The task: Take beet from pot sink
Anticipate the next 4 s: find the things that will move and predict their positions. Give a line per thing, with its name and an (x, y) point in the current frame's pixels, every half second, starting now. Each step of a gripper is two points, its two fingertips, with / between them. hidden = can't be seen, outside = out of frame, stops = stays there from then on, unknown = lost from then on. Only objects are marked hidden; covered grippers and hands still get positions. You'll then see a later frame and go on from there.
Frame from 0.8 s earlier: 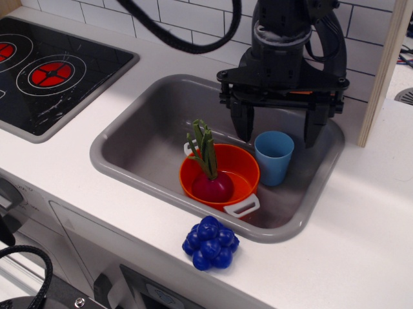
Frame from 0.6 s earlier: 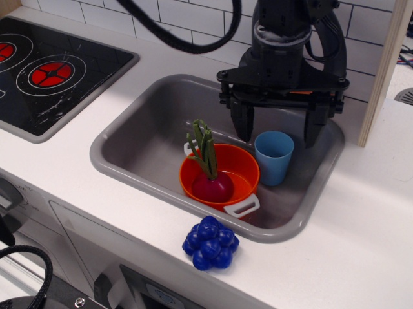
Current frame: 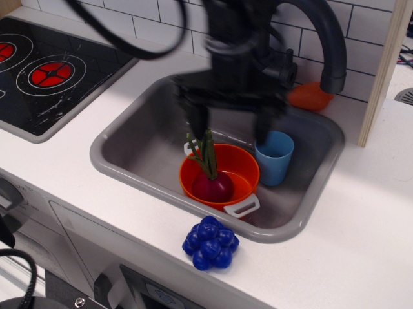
purple beet with green leaves: (210, 171) (210, 171) (210, 171) (214, 167) (221, 162) (205, 140) (189, 117) (184, 115) (188, 127)
black robot gripper: (199, 139)/(261, 145) (161, 125)/(216, 127) (176, 151)/(225, 151) (194, 156)/(226, 155) (214, 147)/(222, 146) (198, 125)/(206, 124) (183, 104)/(191, 102) (177, 91)/(193, 87) (176, 83)/(207, 77)

